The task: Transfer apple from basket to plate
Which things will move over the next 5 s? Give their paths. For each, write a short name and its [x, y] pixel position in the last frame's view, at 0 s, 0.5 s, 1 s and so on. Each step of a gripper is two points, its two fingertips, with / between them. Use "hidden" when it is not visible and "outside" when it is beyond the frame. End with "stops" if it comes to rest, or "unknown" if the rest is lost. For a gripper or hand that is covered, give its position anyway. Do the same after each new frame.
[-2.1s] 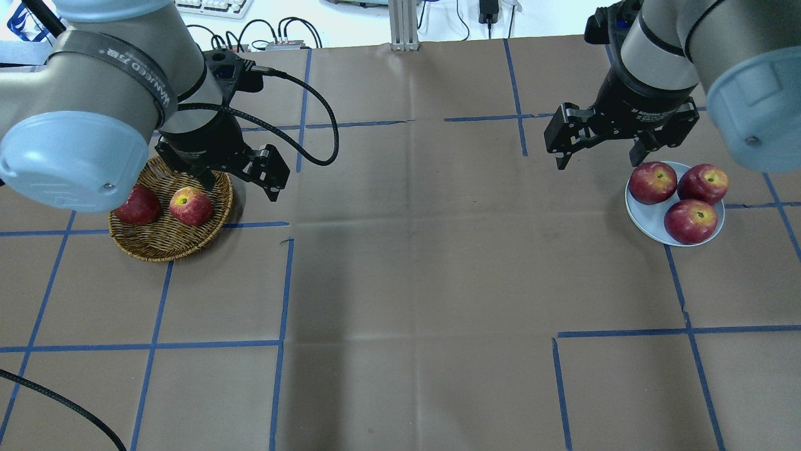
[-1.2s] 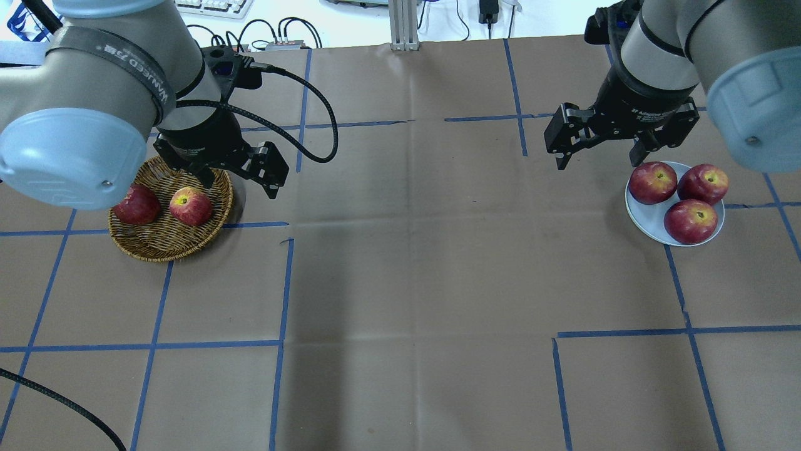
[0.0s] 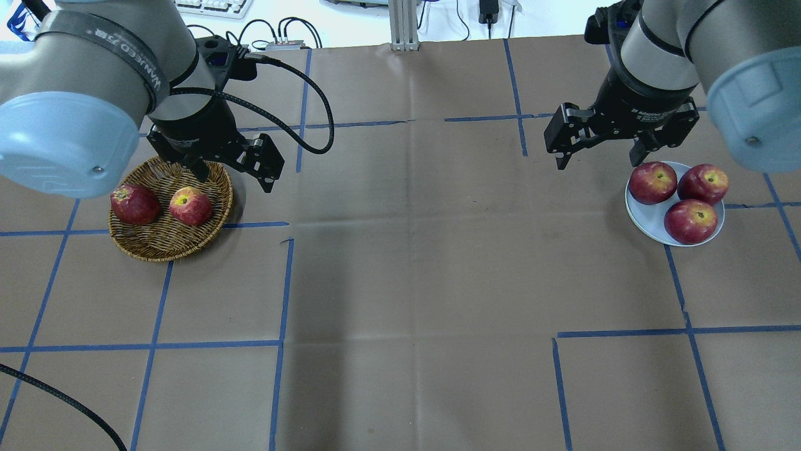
red-yellow apple: [190, 207] [190, 207] [190, 207] [190, 207] [193, 201] [198, 189] [220, 178] [294, 187] [352, 204] [382, 212] [412, 220]
robot's left gripper: [208, 178]/[267, 187] [191, 184]/[244, 194] [163, 180]/[205, 194] [162, 189]/[200, 203] [171, 200]/[206, 212] [177, 196]/[200, 204] [208, 173]/[235, 179] [291, 187]/[319, 190] [354, 208]/[382, 210] [389, 214]/[417, 215] [397, 221]/[425, 222]

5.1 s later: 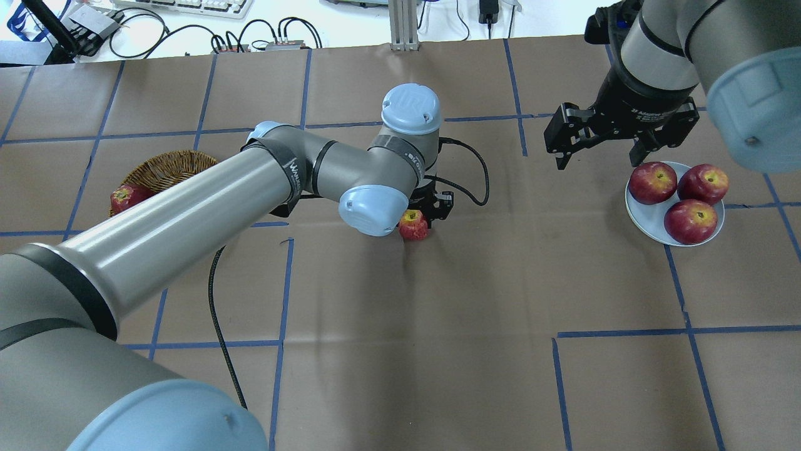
red-yellow apple: [416, 220] [416, 220] [416, 220] [416, 220] [416, 220] [416, 220] [416, 220] [416, 220] [415, 220] [428, 201] [481, 168]
robot's left gripper: [397, 221]/[425, 222] [391, 216]/[432, 218] [340, 179]/[392, 182] [216, 168]/[276, 176] [186, 183]/[248, 193] stops
robot's right gripper: [562, 163]/[629, 161] [562, 163]/[630, 161] [562, 163]/[629, 161] [544, 156]/[608, 155] [461, 154]/[518, 156] [400, 172]/[449, 176] [389, 192]/[434, 196] [395, 213]/[438, 216] [399, 220]/[435, 223] [406, 205]/[432, 208] [475, 163]/[505, 165]

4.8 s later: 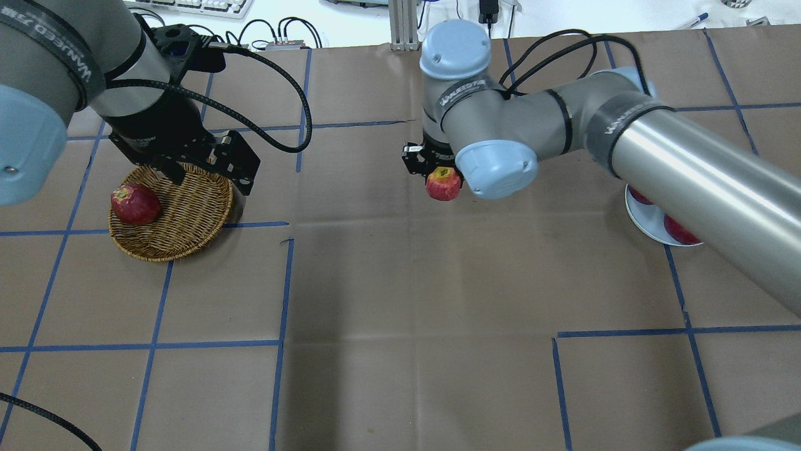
red-yellow apple: [443, 182] [535, 156] [642, 162] [718, 169] [705, 178] [699, 182] stops
robot's right gripper: [430, 181]/[459, 184] [548, 143]/[581, 144] [667, 149]/[699, 146] [693, 180]/[722, 175] [683, 187]/[711, 182] [682, 180]/[718, 173] [679, 149]/[729, 140] [639, 144]/[698, 139] [565, 170]/[629, 167] [555, 172]/[620, 168] [556, 171]/[621, 166]

